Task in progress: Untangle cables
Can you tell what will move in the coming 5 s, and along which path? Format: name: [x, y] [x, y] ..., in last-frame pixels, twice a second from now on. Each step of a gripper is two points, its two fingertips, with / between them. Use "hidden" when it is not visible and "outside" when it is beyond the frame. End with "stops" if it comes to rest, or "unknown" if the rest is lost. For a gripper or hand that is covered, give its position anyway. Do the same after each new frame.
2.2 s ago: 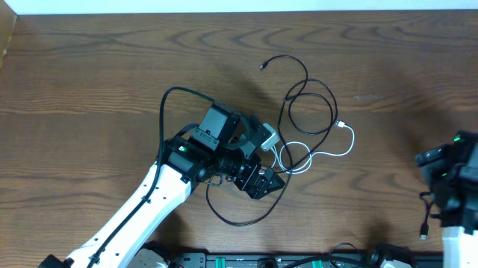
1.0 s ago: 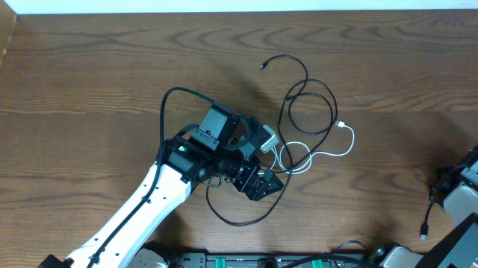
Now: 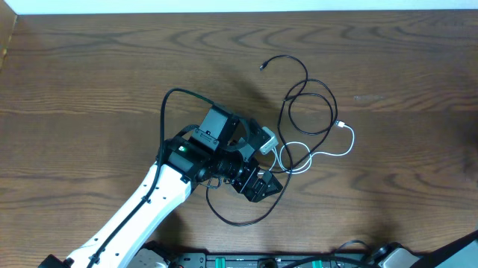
long black cable: [280, 140] [280, 140] [280, 140] [280, 140] [280, 140] [280, 140] [280, 140] [280, 140] [281, 140] [279, 134] [276, 130]
white cable: [296, 152] [296, 152] [296, 152] [296, 152] [296, 152] [296, 152] [296, 152] [296, 152] [295, 152] [289, 149] [285, 144]
left gripper: [255, 150]/[282, 188] [255, 150]/[282, 188] [255, 150]/[282, 188] [248, 142]/[275, 174] [220, 124]/[247, 146] [208, 129]/[236, 149] [208, 131]/[235, 151] stops
right gripper: outside outside outside [440, 119]/[433, 87] [324, 107]/[348, 82] [294, 134]/[306, 107] [289, 159]/[278, 138] [292, 163]/[278, 145] [292, 163]/[287, 156] [305, 133]/[301, 128] [320, 109]/[323, 95]

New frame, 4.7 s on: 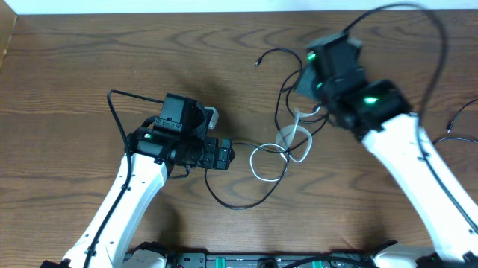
white cable: [286, 146] [284, 143] [283, 141] [283, 141] [279, 141] [279, 110] [309, 74] [350, 88] hidden [476, 137] [476, 148]
right gripper: [318, 106]/[315, 102] [321, 111]/[328, 90] [291, 145]/[298, 119] [289, 148]/[294, 127] [289, 146]/[292, 134] [290, 107]/[292, 102] [316, 52]/[318, 47] [356, 51]/[358, 45] outside outside [464, 92]/[442, 64]

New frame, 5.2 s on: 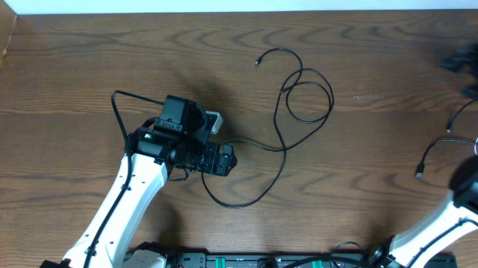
long black cable: [276, 128] [276, 128] [276, 128] [276, 128] [277, 126] [292, 117] [361, 92] [430, 67] [463, 78] [471, 106] [462, 110]
left gripper: [210, 136]/[237, 160] [216, 138]/[240, 165] [211, 128]/[238, 150] [211, 129]/[238, 151] [211, 130]/[238, 152] [211, 130]/[237, 152] [211, 130]/[237, 153] [211, 131]/[237, 155] [211, 132]/[236, 157] stops
right gripper: [464, 92]/[442, 64] [312, 87]/[331, 59] [280, 141]/[282, 115] [283, 153]/[276, 135] [284, 152]/[277, 142] [285, 146]/[281, 141] outside outside outside outside outside

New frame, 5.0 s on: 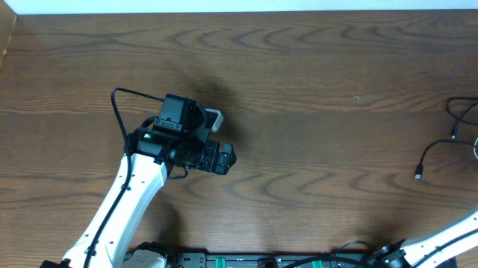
long black cable: [462, 110] [456, 132] [453, 130] stops
right gripper: outside outside [444, 93]/[421, 58] outside outside outside outside outside [387, 200]/[464, 184] [373, 145]/[430, 137] [365, 144]/[414, 142]

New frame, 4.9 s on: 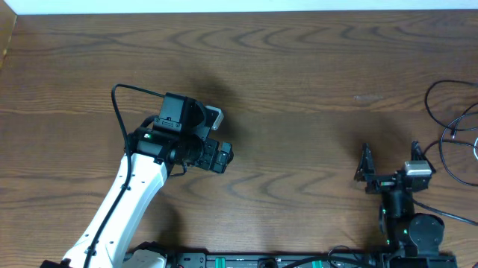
left gripper: [209, 131]/[233, 155] [209, 132]/[233, 156] [194, 132]/[228, 155] [179, 132]/[222, 155] [162, 143]/[210, 164] [154, 155]/[201, 171] [145, 156]/[191, 167] [136, 141]/[181, 147] [135, 144]/[177, 146] [133, 148]/[175, 148] [132, 149]/[174, 149]
right gripper: [366, 143]/[415, 141] [361, 150]/[407, 150] stops

